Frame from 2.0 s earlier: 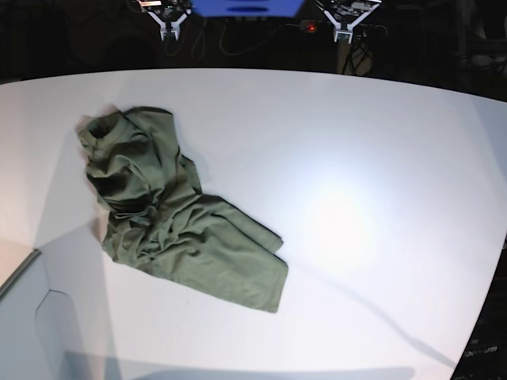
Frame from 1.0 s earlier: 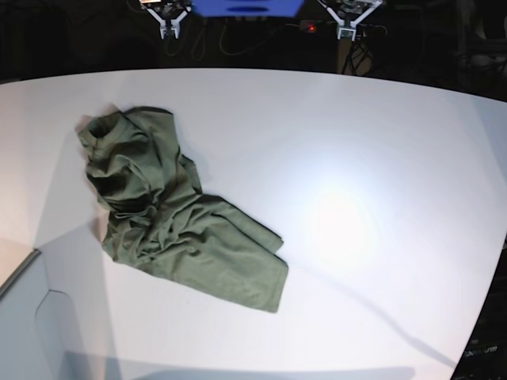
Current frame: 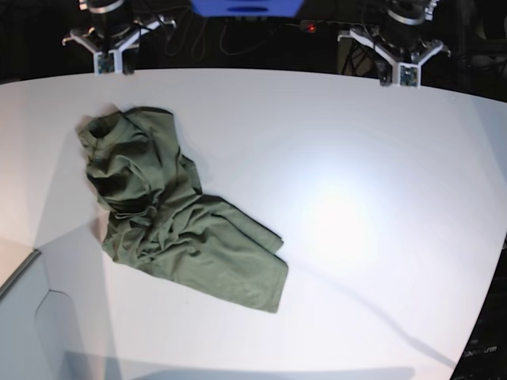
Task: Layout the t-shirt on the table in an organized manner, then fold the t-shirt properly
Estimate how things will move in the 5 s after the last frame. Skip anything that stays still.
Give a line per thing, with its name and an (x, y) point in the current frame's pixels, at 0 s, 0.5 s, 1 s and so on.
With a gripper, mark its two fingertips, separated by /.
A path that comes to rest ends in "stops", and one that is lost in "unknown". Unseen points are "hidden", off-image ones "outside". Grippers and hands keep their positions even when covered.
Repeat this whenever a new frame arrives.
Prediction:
green t-shirt: (176, 215) (176, 215) (176, 215) (176, 215) (176, 215) (196, 214) (237, 201) (252, 195) (253, 194) (265, 206) (268, 207)
robot's left gripper: (385, 81)/(385, 80) (399, 183)/(361, 187) (332, 226)/(296, 232) (302, 231)/(266, 235) (283, 236)/(266, 237) (309, 229)/(308, 229) (376, 176)/(375, 176) (398, 157)/(397, 157) (400, 156)/(400, 157) (445, 163)/(445, 163) (452, 161)/(452, 162)
robot's right gripper: (130, 71)/(129, 72) (137, 140)/(112, 141) (139, 133)/(111, 135) (139, 132)/(112, 133) (140, 127)/(112, 129) (139, 132)/(112, 134) (187, 179)/(155, 185) (224, 194)/(191, 202) (202, 221)/(200, 221) (185, 318)/(183, 318) (195, 348)/(168, 351)

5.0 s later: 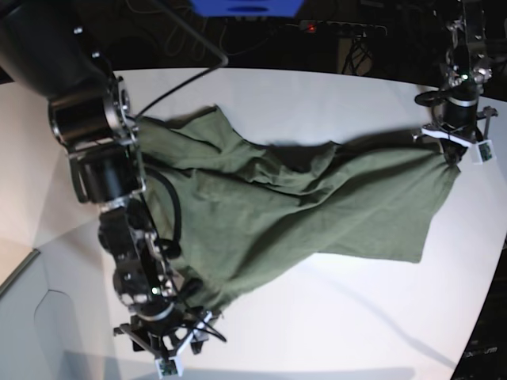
green t-shirt: (268, 207) (268, 207) (268, 207) (266, 207) (262, 206) (263, 205) (264, 204) (266, 203) (280, 197) (298, 199) (301, 222)
robot's left gripper: (452, 161)/(452, 162) (452, 163)/(451, 163) (450, 162)/(450, 162) (450, 159)/(450, 160) (448, 231)/(447, 231) (432, 217)/(409, 226) (466, 155)/(442, 169) (443, 170)/(430, 176) (487, 160)/(485, 160) outside (494, 255)/(493, 256)
robot's right gripper: (195, 348)/(168, 351) (196, 234)/(163, 239) (230, 128)/(201, 138) (211, 126)/(209, 127) (204, 133)/(201, 133) (190, 137)/(187, 138) (192, 137)/(189, 138) (190, 131)/(188, 132) (185, 128)/(182, 129) (172, 141)/(169, 142) (146, 228)/(144, 229)

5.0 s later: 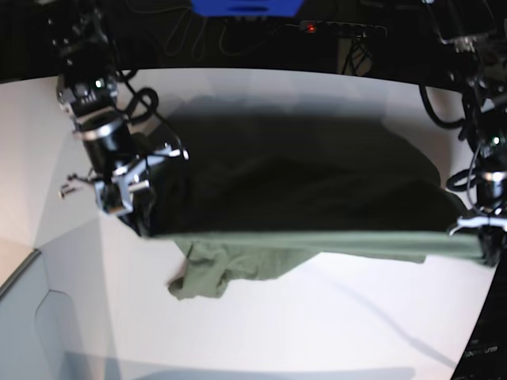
green t-shirt: (301, 222) (281, 293) (230, 352) (220, 339) (285, 265) (298, 214) (298, 203) (296, 196) (296, 196) (293, 196) (286, 193)
robot's left gripper: (494, 255)/(493, 256) (453, 378)/(451, 378) outside outside (478, 233)/(476, 234) (485, 160)/(484, 161) (477, 139)/(476, 140) (473, 133)/(472, 134) (465, 125)/(464, 126) (464, 125)/(462, 126) (460, 117)/(459, 118)
robot's right gripper: (146, 228)/(144, 229) (125, 352)/(123, 353) outside outside (122, 214)/(119, 214) (163, 121)/(160, 121) (163, 91)/(147, 96) (136, 190)/(110, 193) (168, 225)/(144, 228) (142, 229)/(140, 230) (100, 184)/(98, 184)

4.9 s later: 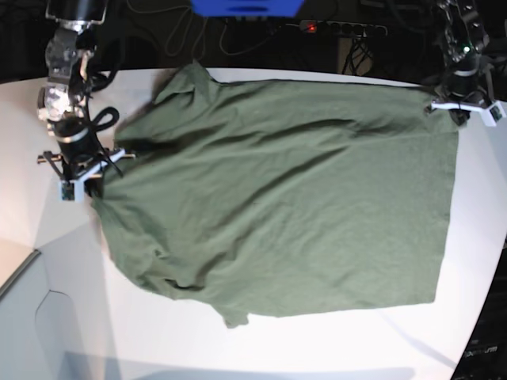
green t-shirt: (285, 194) (287, 192) (289, 188) (299, 180) (299, 180) (297, 179) (291, 175) stops
robot's left gripper: (461, 120)/(460, 121) (459, 117)/(457, 118) (487, 105)/(485, 106) (493, 102)/(492, 103) (492, 101)/(491, 102) (492, 100)/(491, 102) (482, 95)/(481, 96) (483, 87)/(482, 88) (486, 88)/(485, 89) (485, 89)/(484, 90) (486, 93)/(485, 94)
robot's right gripper: (100, 197)/(98, 197) (115, 174)/(99, 174) (119, 257)/(96, 257) (163, 271)/(138, 276) (161, 259)/(142, 262) (116, 265)/(115, 265) (100, 245)/(99, 245) (90, 264)/(90, 264) (139, 279)/(114, 280) (160, 270)/(136, 276) (143, 263)/(119, 269)

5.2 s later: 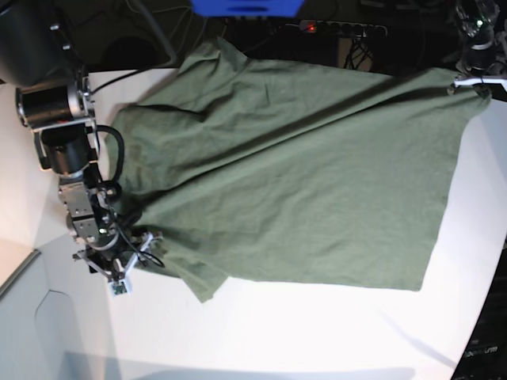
green t-shirt: (292, 171) (292, 171) (273, 169) (275, 169) (274, 170) (273, 174) (269, 192) (268, 192) (267, 192) (266, 192) (272, 199)
robot's left gripper: (485, 92)/(484, 93) (485, 92)/(484, 93) (483, 92)/(482, 93) (477, 99)/(476, 100) (476, 109)/(475, 110) (480, 125)/(479, 126) (484, 174)/(483, 175) (479, 164)/(479, 165) (480, 158)/(479, 160) stops
robot's right gripper: (144, 263)/(120, 269) (133, 255)/(131, 255) (98, 269)/(97, 269) (119, 274)/(98, 268) (101, 240)/(78, 237) (148, 208)/(125, 209) (158, 264)/(136, 262) (138, 255)/(114, 256) (146, 151)/(118, 156) (133, 153)/(107, 154) (145, 206)/(124, 207)

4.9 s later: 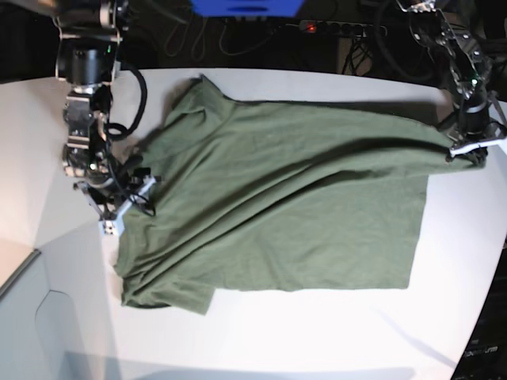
green t-shirt: (271, 198) (274, 206) (274, 206) (271, 203) (267, 199) (263, 194) (253, 193) stops
robot's left gripper: (479, 158)/(478, 160) (475, 156)/(475, 157) (475, 157)/(474, 158) (475, 157)/(475, 158) (475, 153)/(474, 154) (475, 154)/(474, 155) (460, 162)/(459, 163) (462, 166)/(461, 167) stops
robot's right gripper: (146, 197)/(126, 197) (132, 211)/(109, 213) (155, 158)/(130, 162) (180, 139)/(155, 145) (185, 137)/(183, 138) (161, 116)/(159, 117) (148, 81)/(146, 81) (130, 84)/(104, 88) (125, 105)/(101, 109) (139, 167)/(116, 172) (175, 173)/(152, 183)

